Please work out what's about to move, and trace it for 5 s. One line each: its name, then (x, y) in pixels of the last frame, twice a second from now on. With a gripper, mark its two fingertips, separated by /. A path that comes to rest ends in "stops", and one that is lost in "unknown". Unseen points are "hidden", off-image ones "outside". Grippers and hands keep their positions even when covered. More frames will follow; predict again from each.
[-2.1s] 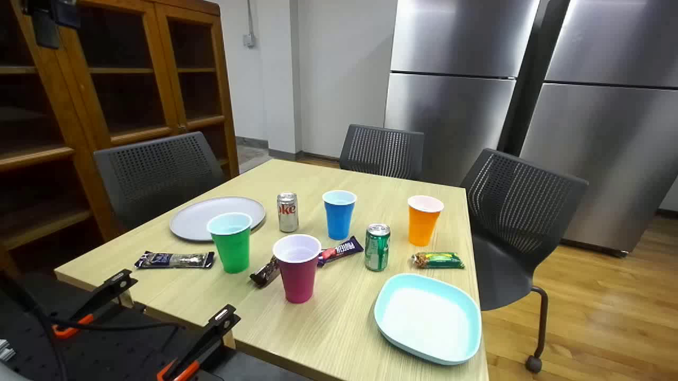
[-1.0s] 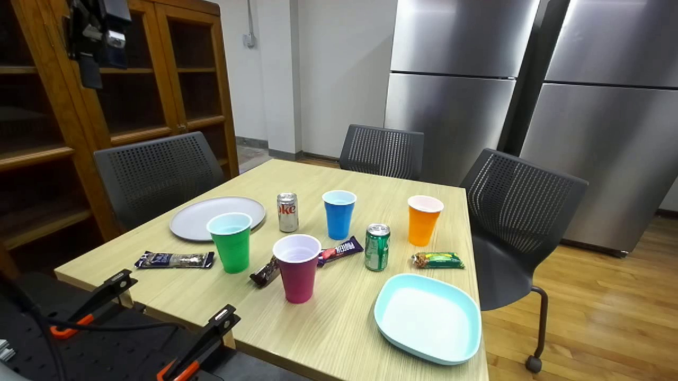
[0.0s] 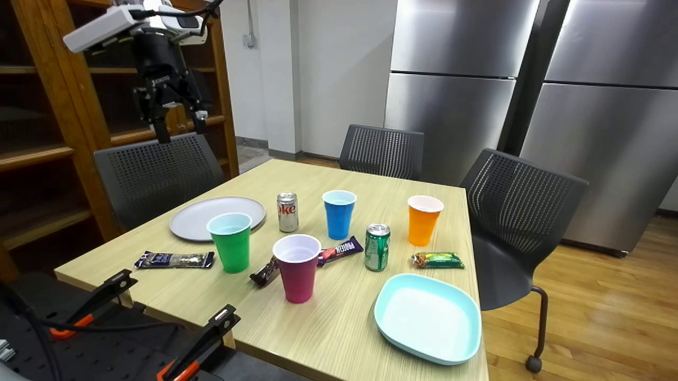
gripper: (205, 134)/(168, 142) (216, 161)/(180, 167) (221, 186)/(185, 189) (221, 190)/(186, 194) (221, 190)/(186, 194) (225, 196)/(190, 199) (228, 205)/(193, 208) (231, 211)/(195, 214) (232, 215)/(196, 218) (233, 220)/(197, 222) (234, 227)/(198, 229)

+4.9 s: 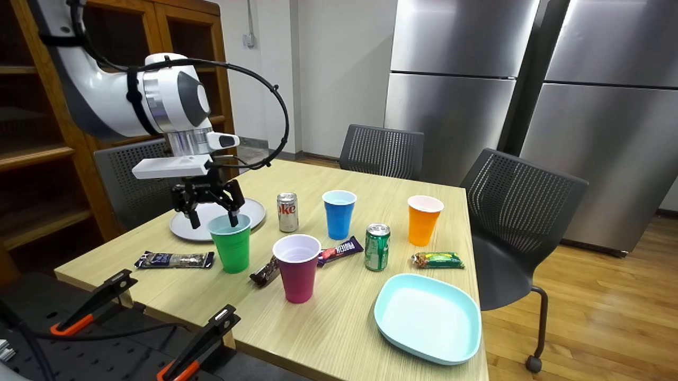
green plastic cup: (231, 241) (231, 241) (231, 241) (233, 241) (232, 238) (227, 217) (213, 202) (195, 193) (179, 187) (180, 189) (182, 192)
gripper: (234, 225)/(198, 227) (234, 229)/(197, 232) (230, 232)/(203, 235) (220, 236)/(215, 236) (217, 235)/(217, 235) (214, 212)/(213, 212) (201, 191)/(200, 191) (180, 181)/(179, 181) (167, 182)/(166, 182) (169, 184)/(169, 184) (173, 188)/(172, 188)

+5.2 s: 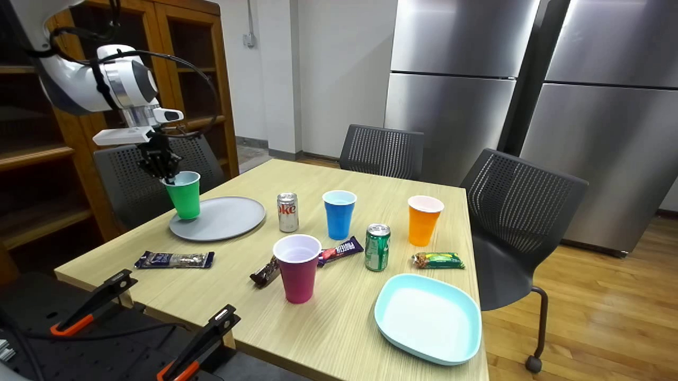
gripper: (173, 189)/(173, 189) (178, 189)/(168, 189) (177, 173)/(150, 175) (166, 162)/(134, 166) (160, 173)/(125, 178) (155, 201)/(122, 198) (154, 209)/(120, 205) (151, 220)/(122, 212) (160, 240)/(143, 225) (165, 259)/(155, 240) (164, 271)/(156, 251)

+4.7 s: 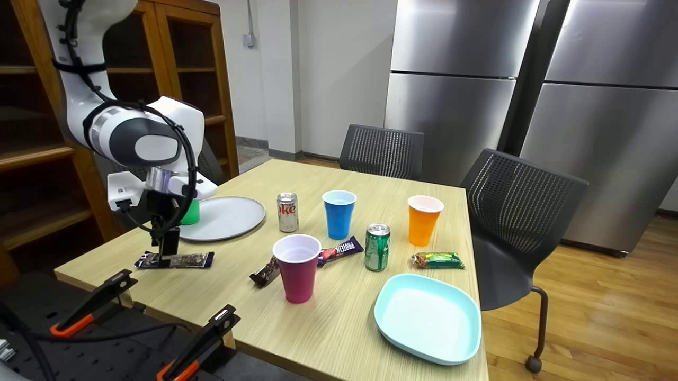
nut bar in dark blue wrapper: (175, 260) (175, 260) (176, 262) (176, 262) (177, 259) (181, 248) (190, 233) (202, 220) (223, 210) (247, 201) (271, 192)
gripper: (165, 265)/(156, 246) (164, 272)/(156, 252) (162, 272)/(157, 260) (161, 270)/(158, 263) (161, 267)/(159, 259) (165, 257)/(162, 249) (177, 239)/(175, 232) (186, 227)/(183, 219) (208, 213)/(206, 207) (227, 199)/(226, 192) (255, 196)/(255, 188)

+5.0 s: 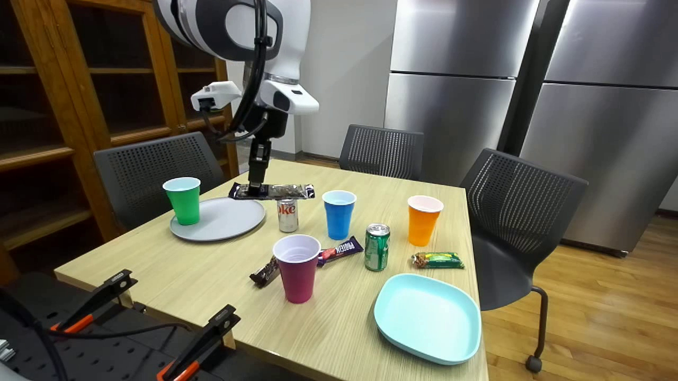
nut bar in dark blue wrapper: (271, 192) (300, 200) (328, 208) (356, 219) (377, 238) (392, 256) (400, 268) (402, 274) (403, 277) (396, 280) (365, 282)
gripper: (255, 196)/(255, 188) (280, 199)/(281, 191) (310, 204)/(313, 196) (341, 214)/(344, 205) (363, 231)/(367, 222) (381, 246)/(384, 237) (393, 258)/(397, 249) (401, 262)/(405, 253) (404, 266)/(409, 257) (405, 268)/(412, 256) (404, 270)/(417, 246)

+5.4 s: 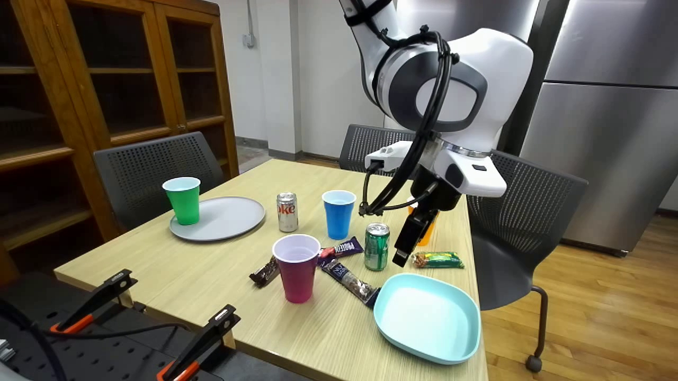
nut bar in dark blue wrapper: (350, 282) (350, 282) (350, 282) (350, 282) (350, 282) (350, 282) (350, 282) (350, 282) (351, 283) (355, 277) (364, 264)
gripper: (401, 266)/(414, 243) (374, 254)/(388, 232) (362, 252)/(376, 229) (359, 256)/(373, 233) (344, 272)/(362, 251) (344, 282)/(363, 264) (345, 293)/(365, 276) (346, 301)/(365, 285) (355, 296)/(363, 289) (357, 295)/(365, 288) (371, 274)/(379, 267)

